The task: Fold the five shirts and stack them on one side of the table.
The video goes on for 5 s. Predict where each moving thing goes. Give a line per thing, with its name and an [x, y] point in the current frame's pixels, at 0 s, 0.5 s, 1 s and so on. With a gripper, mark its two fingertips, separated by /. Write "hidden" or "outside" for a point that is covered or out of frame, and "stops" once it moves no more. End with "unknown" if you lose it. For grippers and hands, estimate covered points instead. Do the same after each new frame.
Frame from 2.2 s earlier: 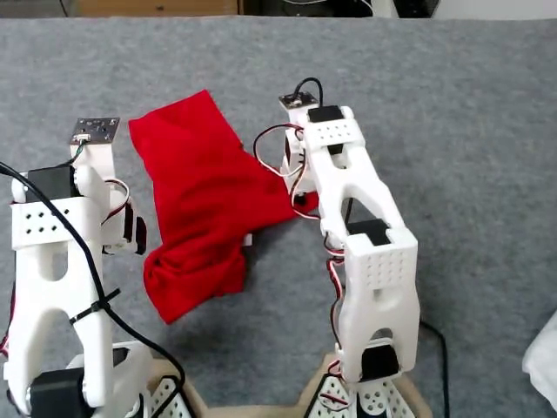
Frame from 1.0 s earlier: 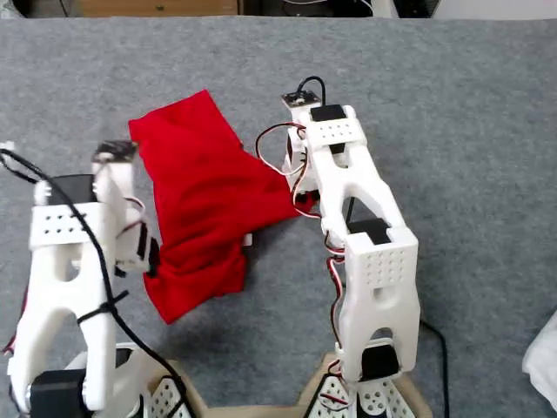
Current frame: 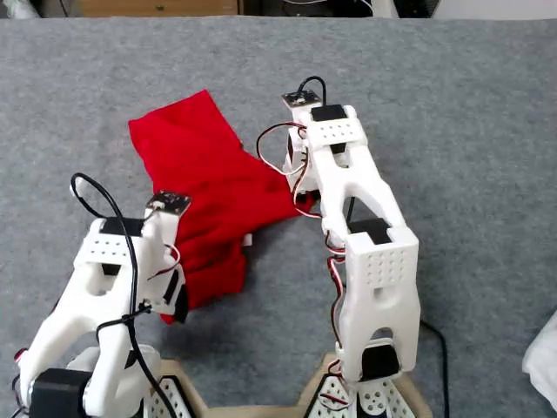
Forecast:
red T-shirt: [209, 204] [209, 204] [208, 203] [208, 192] [173, 138] [151, 97] [212, 123] [245, 153] [232, 168] [226, 171] [223, 152]
left gripper: [182, 320]/[160, 312] [179, 305]/[160, 301] [166, 296]/[155, 295] [139, 232]/[132, 233] [73, 111]/[65, 109] outside [2, 170]/[0, 179] [35, 164]/[31, 171] [90, 155]/[84, 159] [110, 143]/[103, 146] [113, 63]/[106, 65]
right gripper: [299, 201]/[305, 200] [299, 201]/[305, 200] [299, 201]/[305, 200] [307, 187]/[313, 186] [317, 96]/[324, 94] [345, 19]/[354, 18] [442, 2]/[455, 1] [413, 4]/[425, 3] [275, 10]/[282, 9] [267, 30]/[274, 28] [263, 2]/[270, 0]

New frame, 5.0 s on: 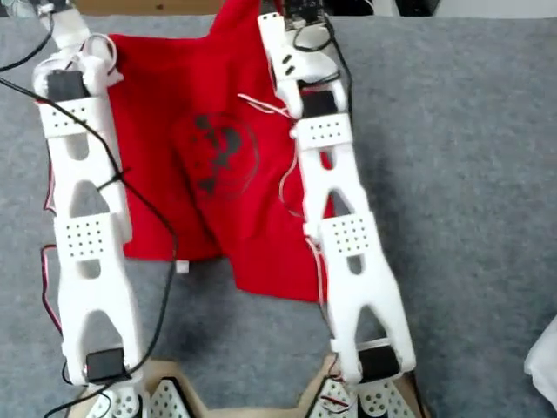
red T-shirt: [223, 152] [228, 168] [233, 185] [235, 194] [238, 201] [235, 211] [232, 215] stops
left gripper: [113, 63]/[106, 65] [120, 105]/[113, 108] [126, 148]/[119, 151] [132, 174]/[124, 176] [142, 211]/[134, 212] [126, 234]/[118, 236] [107, 240]/[99, 243] [104, 248]/[94, 250] [120, 247]/[103, 249] [134, 213]/[119, 215] [146, 185]/[132, 187]
right gripper: [263, 2]/[270, 0] [278, 38]/[285, 36] [293, 74]/[300, 71] [300, 115]/[307, 112] [307, 144]/[314, 141] [327, 200]/[334, 197] [342, 239]/[349, 237] [344, 251]/[353, 248] [337, 248]/[352, 243] [312, 201]/[325, 198] [292, 162]/[304, 159]

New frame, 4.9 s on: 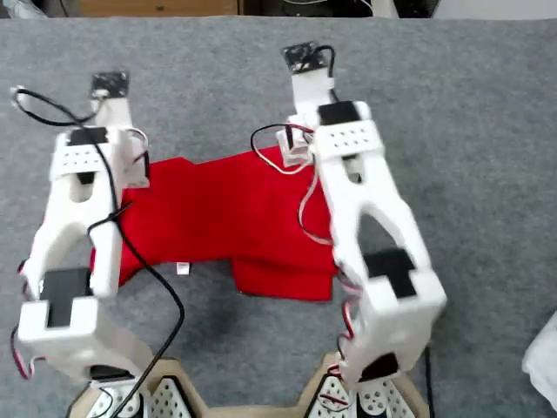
red T-shirt: [231, 219] [231, 212] [230, 204] stops
left gripper: [146, 185]/[132, 188] [138, 179]/[126, 183] [106, 168]/[96, 173] [74, 169]/[63, 174] [103, 163]/[92, 167] [132, 156]/[120, 160] [113, 159]/[102, 163] [108, 142]/[96, 146] [128, 156]/[117, 160] [90, 179]/[79, 185] [57, 171]/[46, 177]
right gripper: [292, 164]/[304, 161] [295, 155]/[306, 153] [311, 148]/[323, 146] [320, 148]/[332, 147] [303, 151]/[314, 149] [285, 154]/[297, 151] [278, 155]/[290, 152] [278, 155]/[290, 152] [278, 155]/[290, 152] [278, 155]/[290, 152] [276, 147]/[287, 144]

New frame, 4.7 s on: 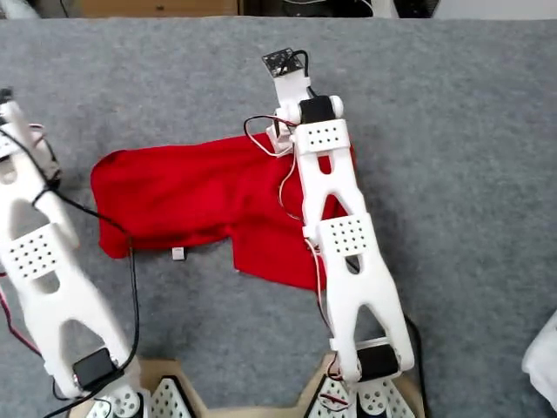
left gripper: [59, 183]/[49, 189] [55, 164]/[44, 169] [81, 175]/[69, 179] [121, 223]/[109, 227] [120, 250]/[107, 253] stops
right gripper: [278, 155]/[290, 152] [274, 142]/[285, 138] [276, 133]/[287, 129] [276, 158]/[288, 154] [266, 203]/[277, 197] [265, 206]/[276, 202] [266, 210]/[277, 206] [267, 249]/[277, 244] [264, 284]/[274, 279] [259, 268]/[270, 263] [267, 250]/[278, 245]

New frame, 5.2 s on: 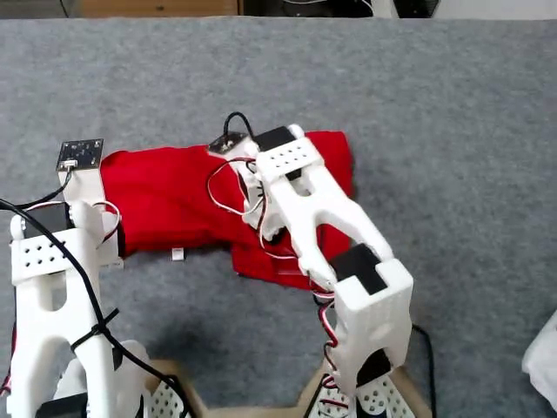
red T-shirt: [232, 205] [232, 205] [232, 205] [232, 205] [232, 205] [235, 202] [238, 195] [241, 193] stops
left gripper: [122, 252]/[110, 255] [122, 252]/[110, 255] [122, 252]/[110, 255] [104, 205]/[91, 209] [138, 172]/[126, 174] [128, 162]/[116, 165] [110, 154]/[98, 157] [79, 156]/[67, 160] [146, 124]/[133, 125] [177, 167]/[164, 168] [170, 184]/[158, 185]
right gripper: [272, 244]/[282, 239] [272, 258]/[282, 253] [260, 272]/[271, 266] [297, 168]/[307, 164] [285, 165]/[296, 161] [292, 165]/[302, 162] [302, 163]/[312, 160] [305, 161]/[315, 158] [301, 157]/[312, 153] [247, 148]/[258, 144] [266, 170]/[277, 165]

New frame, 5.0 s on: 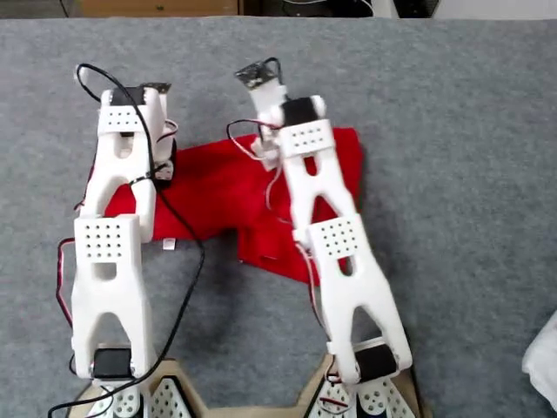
red T-shirt: [242, 197] [253, 194] [263, 191] [265, 191] [264, 192] [265, 192] [265, 192] [265, 192] [264, 189] [263, 184] [262, 184]
left gripper: [170, 184]/[158, 185] [157, 162]/[144, 164] [144, 141]/[131, 144] [139, 152]/[127, 156] [133, 167]/[121, 171] [171, 162]/[158, 165] [142, 126]/[129, 130] [169, 177]/[152, 179] [167, 195]/[151, 197] [158, 174]/[144, 177] [175, 149]/[161, 152]
right gripper: [266, 170]/[277, 165] [264, 162]/[274, 158] [262, 154]/[272, 150] [236, 159]/[247, 154] [240, 158]/[251, 152] [288, 155]/[298, 152] [305, 145]/[315, 141] [335, 144]/[346, 141] [344, 158]/[354, 155] [348, 154]/[358, 151] [332, 145]/[342, 142]

